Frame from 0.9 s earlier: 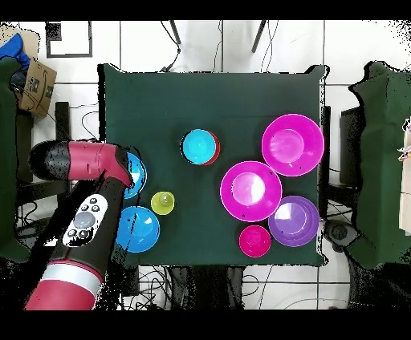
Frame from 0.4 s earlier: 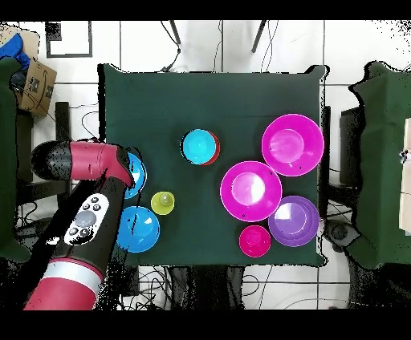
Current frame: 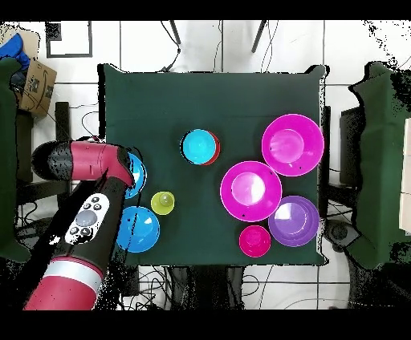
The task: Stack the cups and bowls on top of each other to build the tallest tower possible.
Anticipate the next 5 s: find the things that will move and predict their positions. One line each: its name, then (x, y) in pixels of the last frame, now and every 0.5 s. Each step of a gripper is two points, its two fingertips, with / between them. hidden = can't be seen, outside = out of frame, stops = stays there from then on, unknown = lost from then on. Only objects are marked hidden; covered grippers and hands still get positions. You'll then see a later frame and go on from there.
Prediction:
blue plastic bowl: (123, 175) (123, 175) (126, 182) (128, 186) (128, 186) (132, 183) (125, 181) (116, 176) (123, 154) (138, 121) (174, 95)
gripper: (110, 147)/(118, 156) (114, 150)/(122, 159) (122, 159)/(130, 168) (127, 164)/(134, 173) (127, 164)/(134, 173) (129, 163)/(133, 168) (131, 158)/(134, 162) (130, 155)/(133, 160) (129, 131)/(132, 136) (140, 98)/(145, 102) (164, 77)/(170, 78)

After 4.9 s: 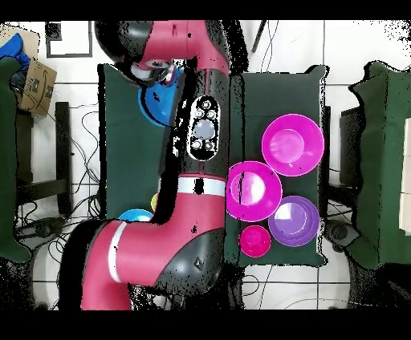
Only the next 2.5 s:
blue plastic bowl: (169, 96) (217, 87) (259, 81) (326, 83) (375, 82) (390, 78)
gripper: (157, 81)/(163, 83) (188, 72)/(195, 73) (231, 75)/(238, 74) (282, 70)/(289, 70) (343, 63)/(350, 64) (373, 56)/(379, 57)

